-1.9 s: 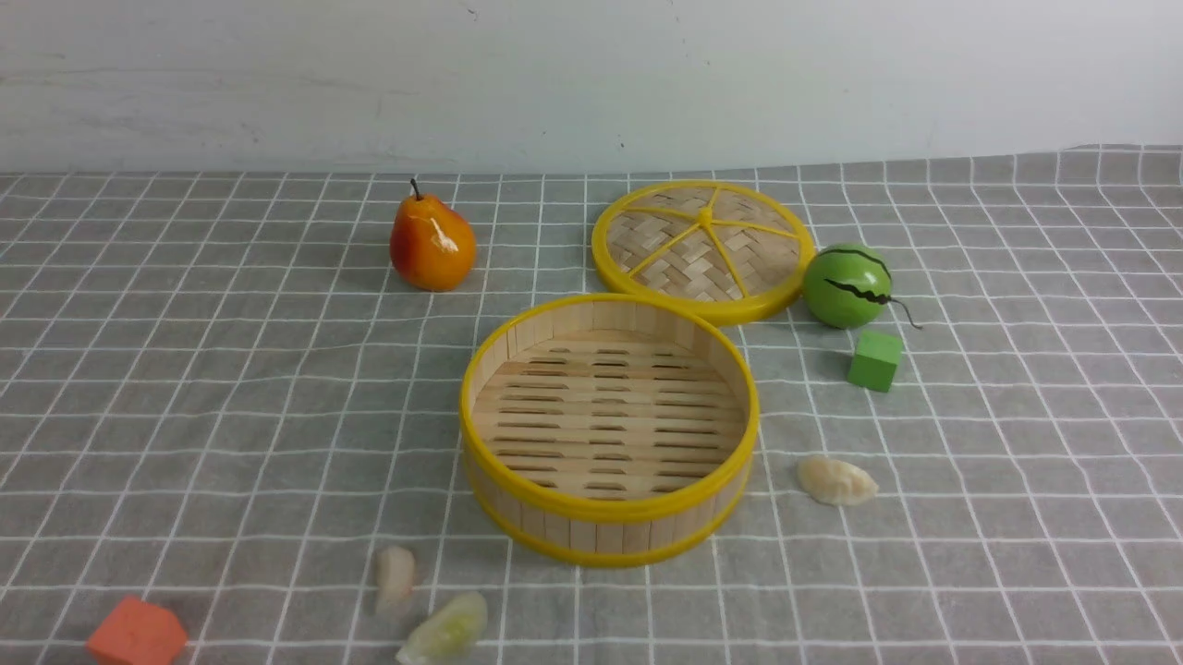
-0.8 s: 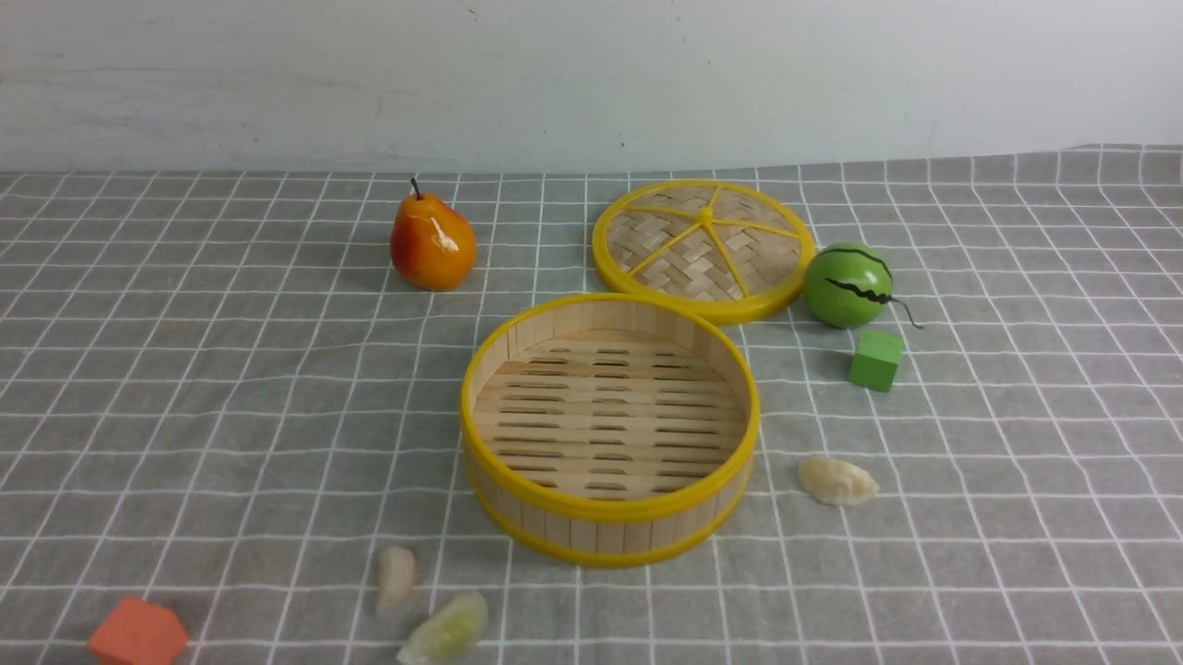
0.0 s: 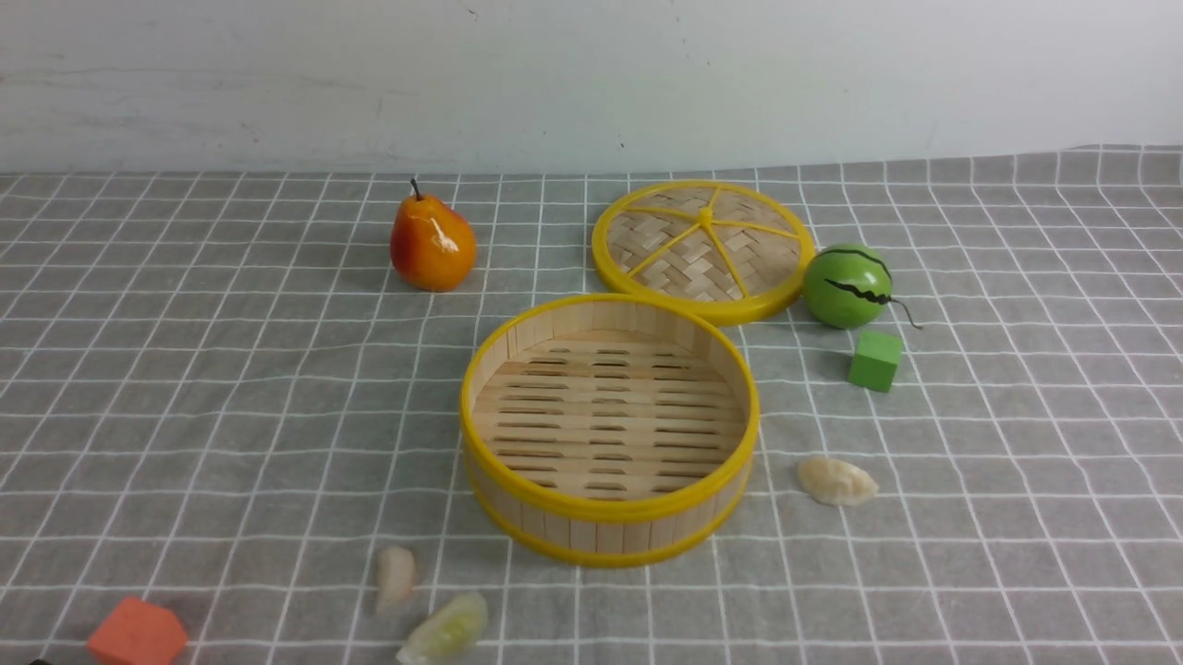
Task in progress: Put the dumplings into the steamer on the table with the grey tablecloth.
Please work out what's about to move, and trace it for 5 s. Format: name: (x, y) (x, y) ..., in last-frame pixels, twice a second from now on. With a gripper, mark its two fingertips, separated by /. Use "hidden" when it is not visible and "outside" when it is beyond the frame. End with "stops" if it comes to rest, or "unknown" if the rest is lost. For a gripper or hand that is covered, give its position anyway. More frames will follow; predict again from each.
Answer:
small pinkish dumpling: (394, 580) (394, 580) (394, 580) (394, 580) (394, 580) (383, 576) hidden (630, 384) (632, 390) stops
robot's left gripper: outside outside/(80, 653) (55, 579)/(55, 579) (212, 565)/(218, 566) (325, 565)/(413, 575) (355, 571)/(414, 575) (372, 531)/(399, 535) (621, 351)/(646, 356) (622, 393)/(661, 400) (538, 207)/(624, 221) (358, 532)/(444, 566)
robot's right gripper: outside outside outside (1017, 649)/(1017, 647) (1030, 627)/(1033, 624) (1010, 599)/(1014, 596) (1018, 612)/(1023, 607) outside/(1089, 660) (1147, 661)/(1156, 651) (1121, 626)/(1133, 614) (1093, 620)/(1106, 608)

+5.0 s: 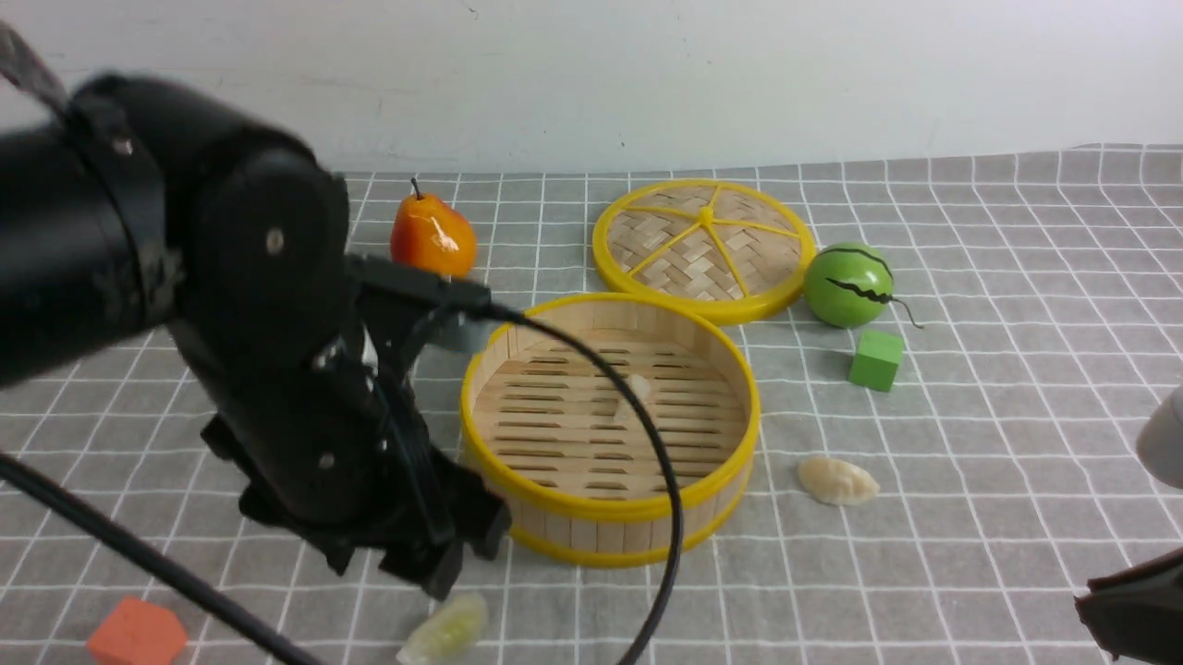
pale green dumpling: (444, 630) (437, 634) (431, 638) (504, 480) (562, 388) (569, 399) stops
robot's left gripper: (358, 532)/(444, 566) (436, 577)/(505, 612) (434, 619)/(478, 641) (513, 430)/(560, 442) (559, 394)/(598, 401) (532, 373)/(602, 385) (409, 117)/(490, 125) (244, 496)/(245, 496) (238, 549)/(239, 549) (168, 531)/(168, 531) (35, 571)/(35, 571)
robot's right gripper: (1093, 620)/(1106, 608) (1090, 624)/(1105, 610) (1096, 637)/(1112, 621) (1094, 634)/(1110, 618) (1131, 635)/(1152, 621) (1101, 547)/(1140, 527) (868, 448)/(928, 419) (827, 494)/(870, 461) (833, 492)/(851, 473) (642, 419)/(665, 401) (609, 471)/(649, 446)

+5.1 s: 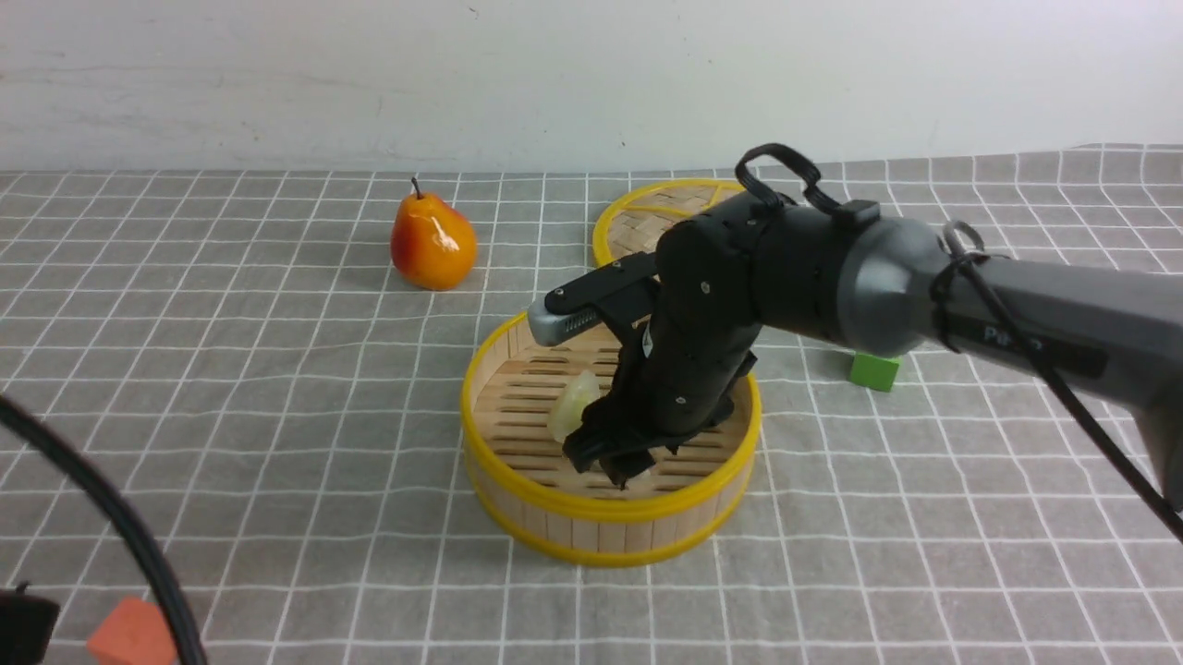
robot's left gripper: (25, 622)/(26, 622) outside outside outside outside outside outside outside outside (53, 595)/(53, 595) outside
robot's right gripper: (609, 471)/(660, 440) (682, 270)/(698, 262) (903, 332)/(903, 332) (1047, 429)/(1047, 428) (1108, 473)/(1110, 472) outside outside stops

